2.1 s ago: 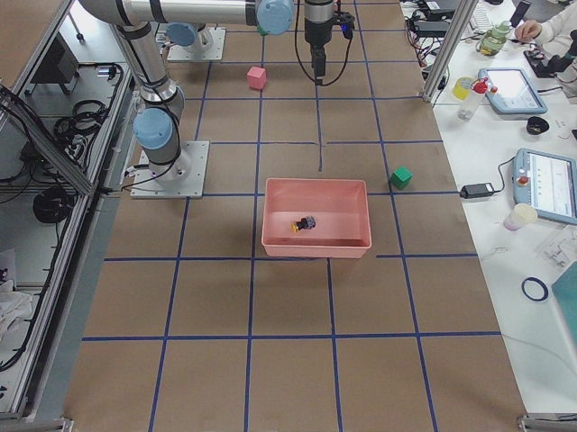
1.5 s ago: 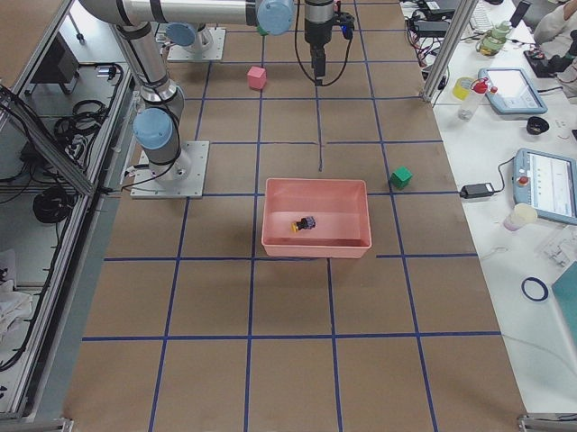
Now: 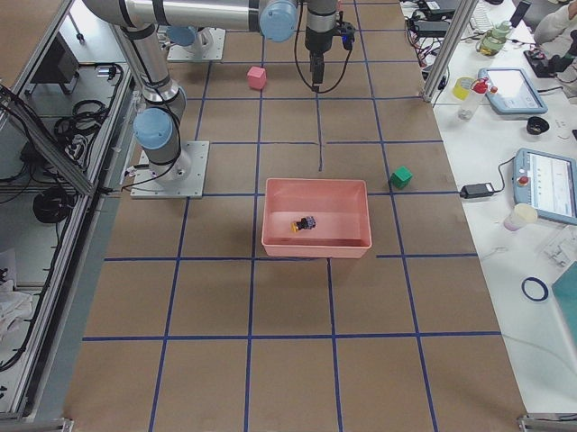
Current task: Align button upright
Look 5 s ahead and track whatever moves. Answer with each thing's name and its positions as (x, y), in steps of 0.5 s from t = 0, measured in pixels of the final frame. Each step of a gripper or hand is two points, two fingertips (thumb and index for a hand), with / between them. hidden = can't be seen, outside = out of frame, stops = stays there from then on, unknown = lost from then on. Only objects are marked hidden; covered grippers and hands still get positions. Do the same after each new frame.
person's bare hand: outside outside outside (545, 24)/(541, 27) (529, 34)/(524, 35) (521, 39)/(514, 39) stops
robot's right gripper: (314, 75)/(315, 92) (325, 117)/(325, 137) (334, 158)/(338, 179) (324, 193)/(326, 215) (321, 204)/(322, 226) (321, 209)/(321, 231) (320, 216)/(320, 231) (321, 222)/(321, 223) (323, 208)/(323, 208) (326, 197)/(326, 197) (319, 190)/(320, 210)

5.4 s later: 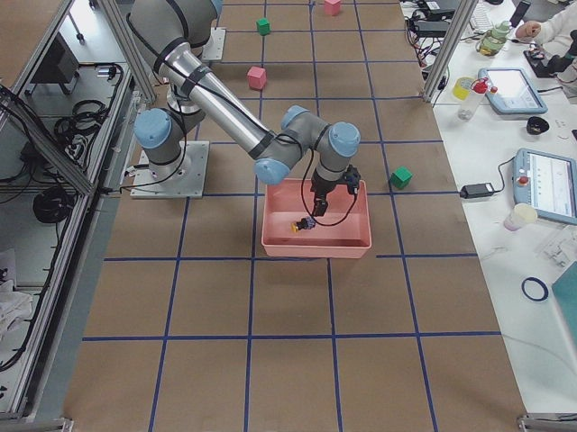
robot's right gripper: (313, 192)/(314, 215) (304, 193)/(305, 216) (299, 198)/(300, 221) (300, 204)/(301, 226) (299, 204)/(301, 227) (298, 204)/(304, 227) (298, 207)/(305, 229) (295, 208)/(305, 230) (293, 211)/(303, 233) stops

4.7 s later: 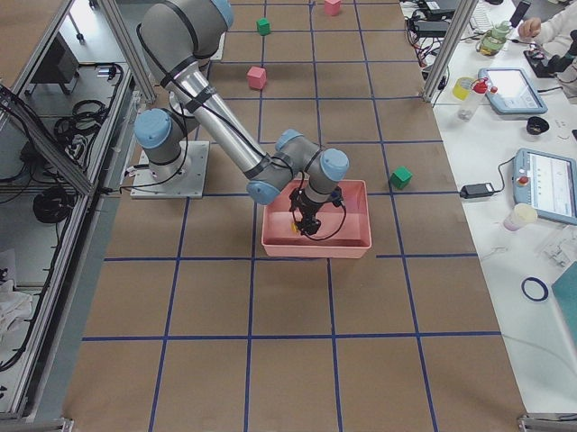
yellow-capped push button: (304, 224) (303, 224) (303, 223) (307, 219) (314, 209) (325, 169) (336, 129) (340, 94) (340, 78) (339, 82) (338, 87)
robot's right gripper: (292, 212)/(302, 233) (291, 213)/(301, 234) (294, 221)/(298, 230) (299, 221)/(303, 229) (306, 210)/(309, 218) (323, 181)/(326, 190) (336, 128)/(338, 135) (334, 93)/(335, 100) (335, 80)/(336, 86) (333, 83)/(335, 89) (333, 87)/(335, 92)

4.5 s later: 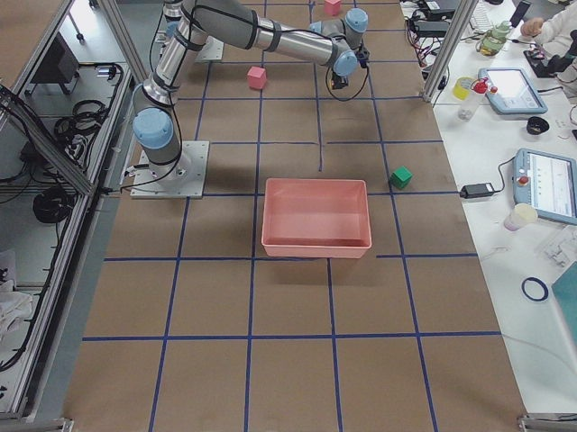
person's bare hand: (527, 35)/(522, 34) (522, 36)/(514, 35) (519, 37)/(510, 35) (520, 38)/(512, 36) (521, 38)/(513, 37) (522, 38)/(515, 37) stops
robot's left gripper: outside outside outside outside outside outside (324, 0)/(324, 12) (321, 20)/(321, 33) (313, 46)/(314, 57) (316, 71)/(317, 83) (319, 76)/(323, 91)
robot's right gripper: (333, 83)/(335, 89) (333, 87)/(334, 93) (333, 90)/(335, 97) (336, 76)/(341, 92) (331, 60)/(337, 76) (321, 48)/(325, 65) (324, 45)/(327, 63) (325, 52)/(329, 70) (318, 61)/(322, 78) (305, 63)/(309, 80) (306, 65)/(310, 82)

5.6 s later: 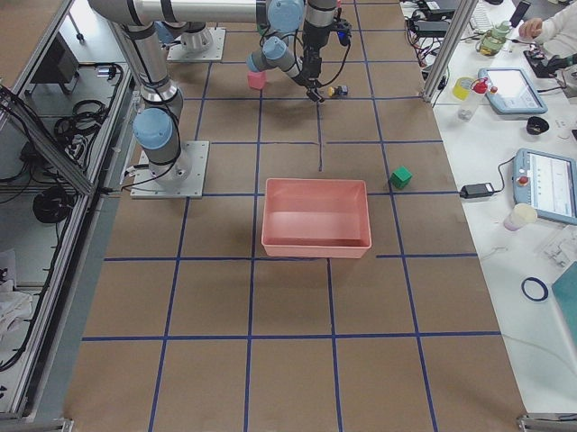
yellow-capped push button: (338, 91) (338, 91) (338, 91) (338, 91) (338, 89) (341, 78) (344, 67) (332, 72) (319, 78) (318, 84) (317, 90)
robot's left gripper: (321, 85)/(324, 98) (327, 83)/(329, 97) (329, 85)/(331, 96) (332, 87)/(333, 96) (332, 89)/(333, 95) (336, 82)/(337, 88) (339, 66)/(341, 71) (323, 63)/(328, 67) (314, 73)/(322, 76) (314, 79)/(322, 81) (315, 84)/(323, 85)

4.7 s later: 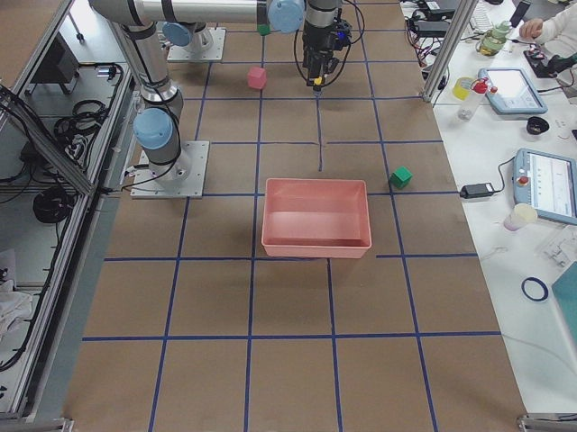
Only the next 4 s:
person's bare hand: (526, 37)/(520, 36) (526, 37)/(520, 36) (526, 37)/(520, 36) (526, 37)/(520, 36) (525, 38)/(518, 37) (522, 39)/(514, 38) (520, 41)/(510, 39) stops
robot's left gripper: (314, 81)/(323, 83) (315, 84)/(323, 86) (311, 81)/(328, 84) (319, 64)/(337, 66) (320, 30)/(332, 35) outside/(322, 1) outside outside outside
robot's right gripper: (306, 68)/(309, 85) (310, 67)/(314, 84) (315, 66)/(319, 83) stops

